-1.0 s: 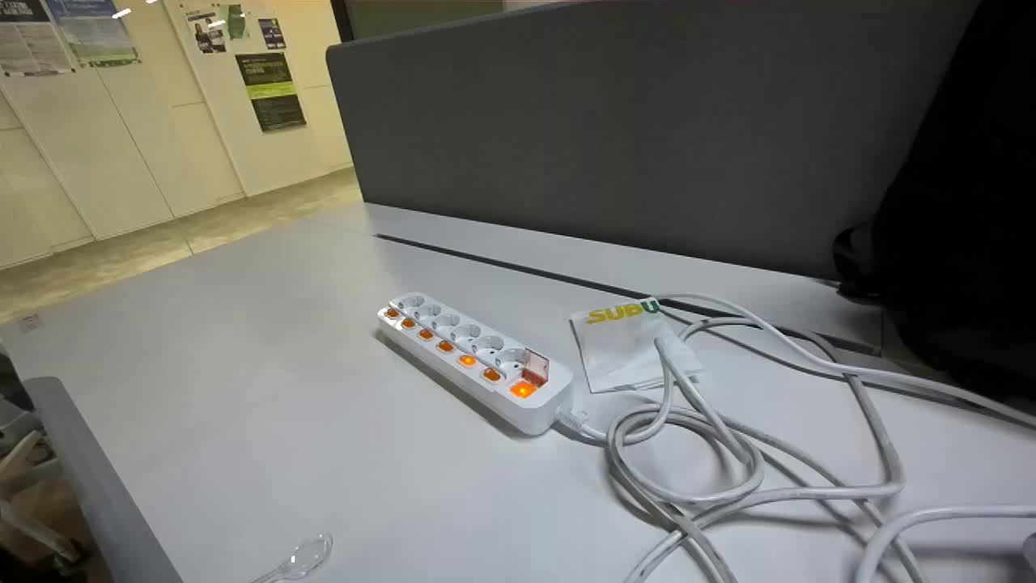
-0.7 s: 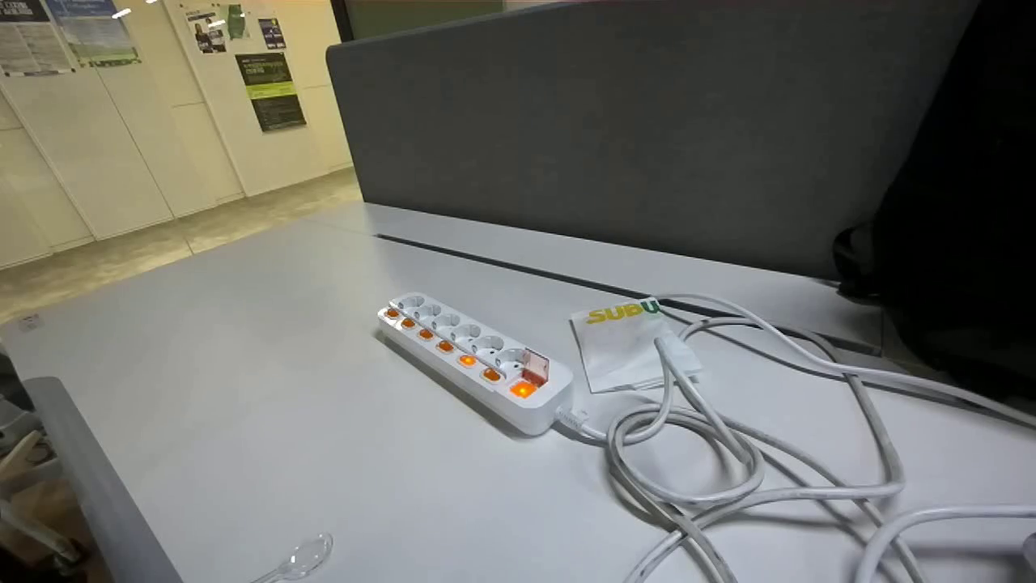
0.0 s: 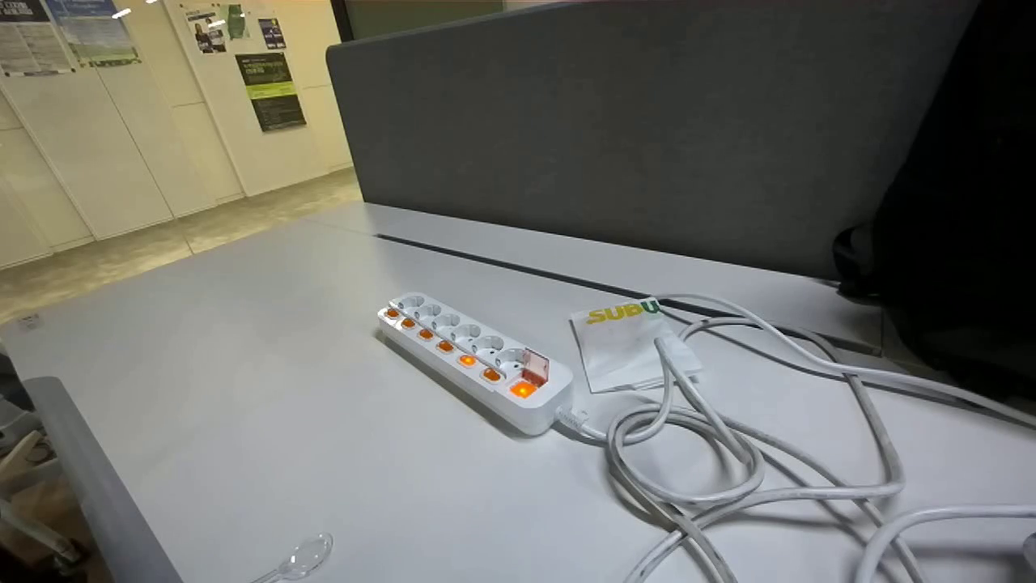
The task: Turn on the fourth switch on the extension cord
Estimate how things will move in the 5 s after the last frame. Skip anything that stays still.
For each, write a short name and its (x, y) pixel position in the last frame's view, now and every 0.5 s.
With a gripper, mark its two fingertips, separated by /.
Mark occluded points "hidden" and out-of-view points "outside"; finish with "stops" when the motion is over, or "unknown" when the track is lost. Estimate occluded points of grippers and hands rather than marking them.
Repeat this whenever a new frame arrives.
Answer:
gripper: outside outside (217, 66)/(200, 71) (329, 185)/(325, 182) (351, 256)/(351, 256) (349, 257)/(349, 256) (403, 297)/(403, 297) (450, 326)/(450, 326) (454, 333)/(454, 332) (442, 336)/(442, 336) (437, 335)/(437, 335)

